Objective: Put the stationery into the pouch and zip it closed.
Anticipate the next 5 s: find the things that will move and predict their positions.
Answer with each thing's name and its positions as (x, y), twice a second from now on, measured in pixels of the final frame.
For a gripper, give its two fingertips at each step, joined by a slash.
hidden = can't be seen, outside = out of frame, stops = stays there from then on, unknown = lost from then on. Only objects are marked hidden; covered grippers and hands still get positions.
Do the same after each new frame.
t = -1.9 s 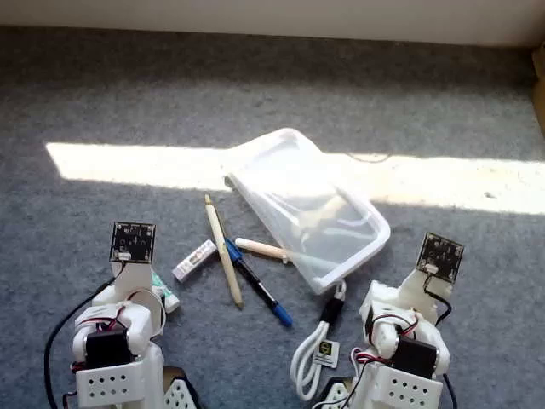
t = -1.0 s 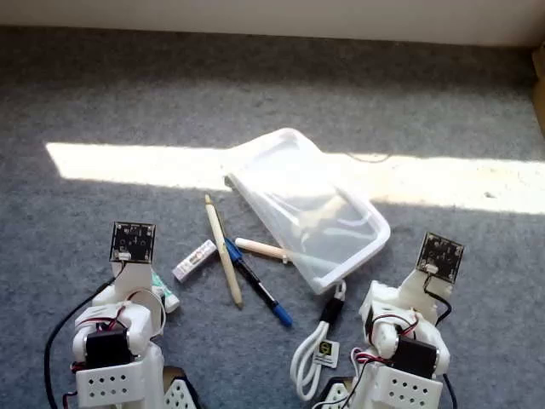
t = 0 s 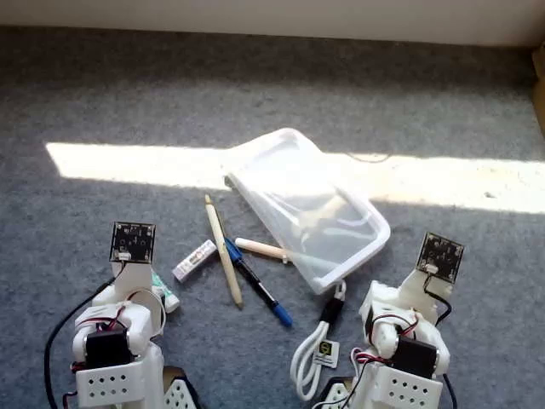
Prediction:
right gripper: (395, 302)/(403, 304) (386, 297)/(393, 300) (399, 273)/(406, 274) (412, 248)/(419, 249) (420, 250)/(426, 250) (423, 255)/(428, 256) (410, 268)/(416, 268) (362, 279)/(373, 279) (349, 290)/(366, 289) (337, 301)/(359, 299) (324, 312)/(353, 309)

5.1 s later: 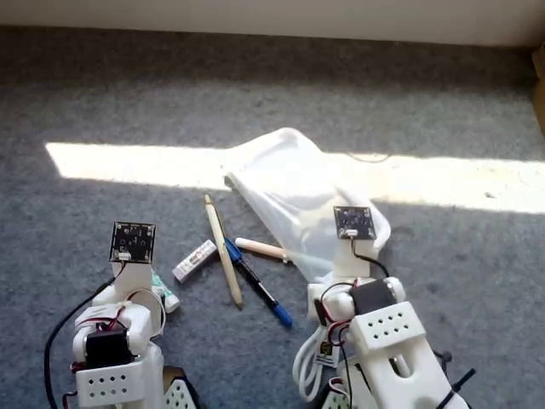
translucent white zipper pouch: (306, 209) (306, 209) (306, 209) (305, 207) (302, 203) (293, 191) (282, 183) (273, 179) stops
left gripper: (139, 302)/(147, 302) (139, 302)/(147, 302) (139, 302)/(147, 302) (139, 302)/(147, 302) (139, 302)/(147, 302) (139, 302)/(147, 302) (139, 302)/(147, 302) (139, 302)/(147, 302) (128, 275)/(137, 275) (128, 248)/(150, 251) (150, 232)/(202, 242)
right gripper: (324, 314)/(353, 311) (324, 316)/(348, 311) (330, 314)/(344, 310) (329, 307)/(342, 304) (324, 298)/(337, 294) (305, 276)/(317, 271) (279, 256)/(291, 251) (253, 254)/(263, 248) (241, 246)/(252, 239) (240, 236)/(250, 229) (246, 230)/(257, 224)

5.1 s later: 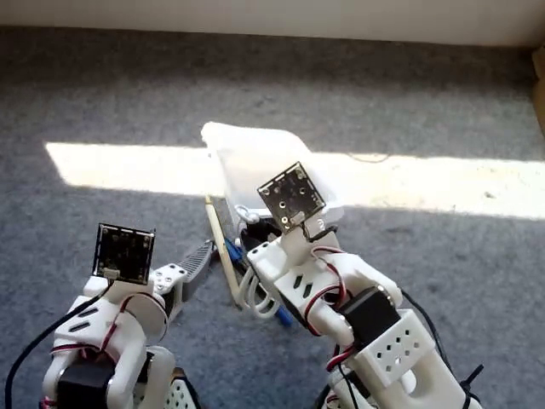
translucent white zipper pouch: (271, 176) (272, 177) (272, 181) (271, 187) (268, 187) (267, 189) (266, 186) (278, 193) (291, 200) (295, 202) (295, 201)
left gripper: (154, 229)/(213, 240) (171, 228)/(227, 247) (185, 233)/(240, 252) (190, 230)/(244, 249) (185, 229)/(232, 240) (190, 232)/(235, 245) (195, 228)/(223, 236) (184, 228)/(219, 236) (173, 228)/(215, 236) (182, 231)/(230, 245) (195, 231)/(241, 246)
right gripper: (248, 229)/(258, 222) (251, 238)/(261, 231) (250, 249)/(260, 242) (249, 256)/(259, 250) (250, 260)/(260, 253) (250, 261)/(260, 254) (244, 261)/(254, 254) (258, 252)/(269, 245) (273, 242)/(284, 236) stops

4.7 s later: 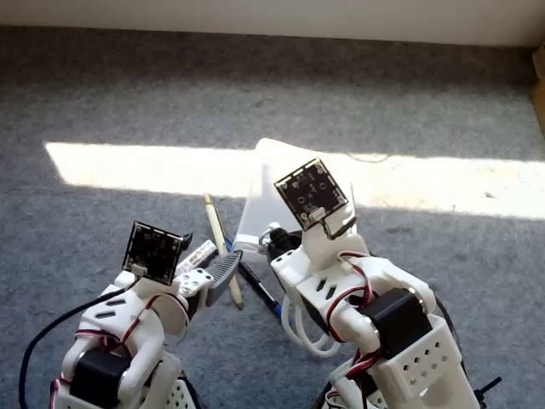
translucent white zipper pouch: (295, 202) (294, 201) (285, 201) (257, 196) (238, 191) (233, 190) (235, 191) (240, 192) (230, 201) (212, 203) (190, 195)
left gripper: (192, 233)/(242, 251) (198, 229)/(241, 243) (203, 226)/(223, 233) (185, 222)/(193, 223) (167, 219)/(175, 219) (162, 218)/(169, 219) (166, 221)/(174, 221) (175, 230)/(186, 229) (163, 227)/(174, 228) (142, 215)/(152, 215) (119, 199)/(128, 198)
right gripper: (272, 239)/(283, 233) (271, 239)/(282, 233) (271, 243)/(282, 237) (277, 243)/(289, 236) (290, 236)/(301, 230) (301, 232)/(312, 226) (307, 231)/(318, 225) (306, 230)/(317, 224) (306, 231)/(325, 226) (313, 225)/(341, 221) (314, 216)/(347, 215)

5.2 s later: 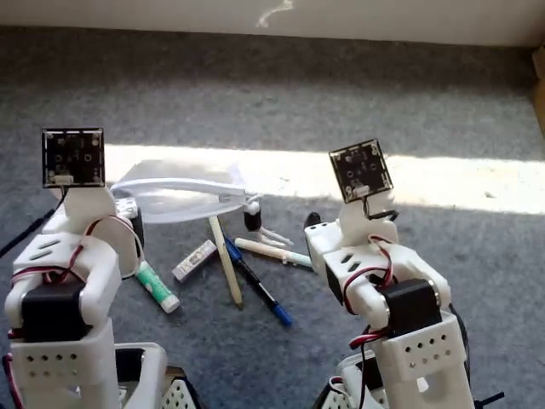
translucent white zipper pouch: (181, 191) (158, 198) (131, 198) (120, 201) (114, 203) (98, 204) (94, 204) (94, 204) (98, 203) (121, 199) (159, 181)
pastel pink and blue pen: (284, 255) (284, 255) (284, 255) (284, 255) (284, 255) (284, 255) (284, 255) (284, 254) hidden hidden (316, 263)
left gripper: (109, 192)/(118, 192) (86, 195)/(95, 195) (62, 202)/(72, 201) (53, 207)/(63, 205) (48, 211)/(57, 209) (33, 218)/(43, 214) (30, 219)/(39, 215) (30, 219)/(39, 215) (34, 217)/(44, 213) (57, 209)/(66, 206) (89, 189)/(99, 187)
right gripper: (313, 214)/(345, 213) (313, 226)/(343, 222) (283, 247)/(312, 230) (264, 260)/(291, 236) (259, 261)/(283, 237) (259, 261)/(284, 237) (262, 260)/(283, 238) (264, 257)/(277, 243) (267, 253)/(275, 243) (273, 247)/(282, 237) (295, 238)/(306, 232)

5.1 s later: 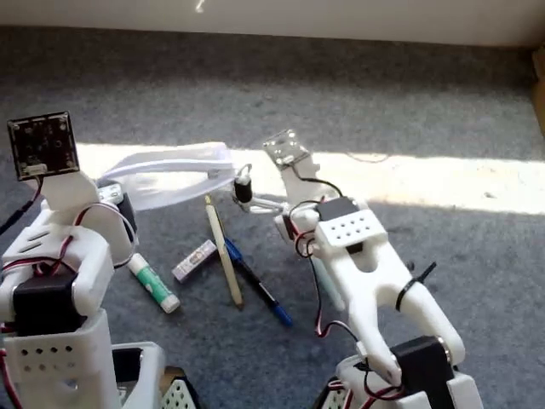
translucent white zipper pouch: (168, 177) (185, 167) (191, 160) (198, 158) (199, 161) stops
pastel pink and blue pen: (316, 263) (319, 251) (311, 248) (312, 238) (296, 218) (260, 186) (228, 148) (225, 126) (208, 131) (207, 144) (207, 164)
left gripper: (96, 185)/(106, 183) (117, 158)/(126, 157) (124, 150)/(133, 149) (132, 146)/(140, 145) (132, 150)/(141, 149) stops
right gripper: (301, 236)/(312, 231) (311, 222)/(323, 220) (306, 219)/(318, 219) (306, 201)/(319, 201) (291, 171)/(307, 172) (256, 144)/(275, 143) (223, 117)/(248, 111) (220, 102)/(250, 96) (195, 105)/(218, 97) (194, 119)/(215, 111) (194, 141)/(215, 134)

